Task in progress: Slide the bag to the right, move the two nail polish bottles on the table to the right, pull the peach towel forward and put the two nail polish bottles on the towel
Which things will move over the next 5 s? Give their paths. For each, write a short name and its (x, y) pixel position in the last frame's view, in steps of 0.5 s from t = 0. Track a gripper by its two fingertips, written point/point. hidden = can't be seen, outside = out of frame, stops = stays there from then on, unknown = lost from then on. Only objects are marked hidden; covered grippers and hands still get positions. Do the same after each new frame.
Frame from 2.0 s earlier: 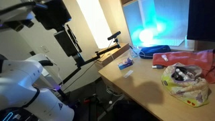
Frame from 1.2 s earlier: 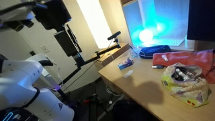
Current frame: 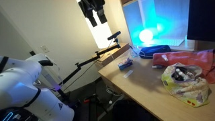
gripper: (105, 22)/(96, 26) (131, 6)/(117, 16) (145, 30)/(128, 34) (148, 31)/(130, 35) (153, 31)/(135, 35) (170, 29)/(150, 33) (189, 36)/(164, 39) (196, 44)/(170, 44) (197, 44)/(171, 44) (204, 66)/(175, 62) (214, 94)/(182, 84)

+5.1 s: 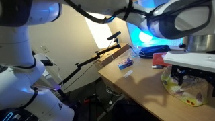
yellow floral bag: (185, 85) (185, 85) (185, 85) (187, 85) (189, 84) (197, 90) (204, 96) (212, 102) (213, 109) (214, 111) (214, 112)
gripper: (214, 95)/(182, 85) (213, 86)/(183, 79) (214, 79)/(185, 74) (214, 86)/(188, 80) (213, 87)/(203, 85) outside outside outside outside outside outside

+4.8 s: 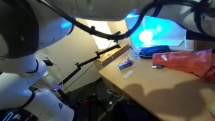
gripper: outside outside/(211, 81) (213, 80)/(185, 76) (196, 73)/(173, 73) (190, 70)/(171, 75) (188, 71)/(170, 76) (183, 70)/(167, 75) (172, 58)/(161, 64) (171, 52)/(161, 58) (177, 53)/(165, 60) (176, 54)/(164, 61)

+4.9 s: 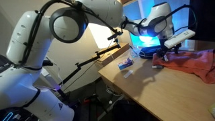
pink nail polish bottle: (165, 58) (165, 58) (165, 58) (164, 57) (164, 57) (164, 57) (164, 57) (164, 56) (158, 55) (150, 59) (147, 61)
gripper: (176, 54)/(164, 60) (169, 57)/(159, 63) (165, 57)/(158, 61) (162, 56)/(159, 58) (164, 52)/(156, 58) (169, 52)/(160, 59) (168, 54)/(162, 59) (166, 55)/(163, 58) (159, 53)/(156, 56) (151, 59)/(150, 61) (147, 60)/(146, 62)

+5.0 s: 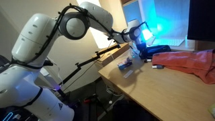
gripper: (147, 60)/(146, 62) (148, 58)/(146, 63) (149, 53)/(147, 59) (154, 56)/(150, 63) (158, 60)/(153, 68) (156, 64)/(150, 71) (154, 63)/(149, 70) (157, 63)/(151, 70) (162, 65)/(156, 71) (162, 66)/(158, 70) (161, 66)/(159, 69)

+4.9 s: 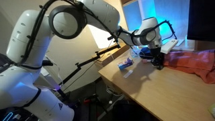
dark gray nail polish bottle: (158, 66) (153, 63) (149, 63) (146, 63) stops
gripper: (162, 67)/(160, 69) (155, 61)/(154, 64) (148, 61)/(147, 63) (148, 62)/(146, 65) (149, 60)/(146, 65) (156, 57)/(153, 63) (160, 56)/(157, 63) (163, 55)/(160, 61) (167, 53)/(165, 60) (168, 53)/(166, 59) (168, 55)/(168, 59)

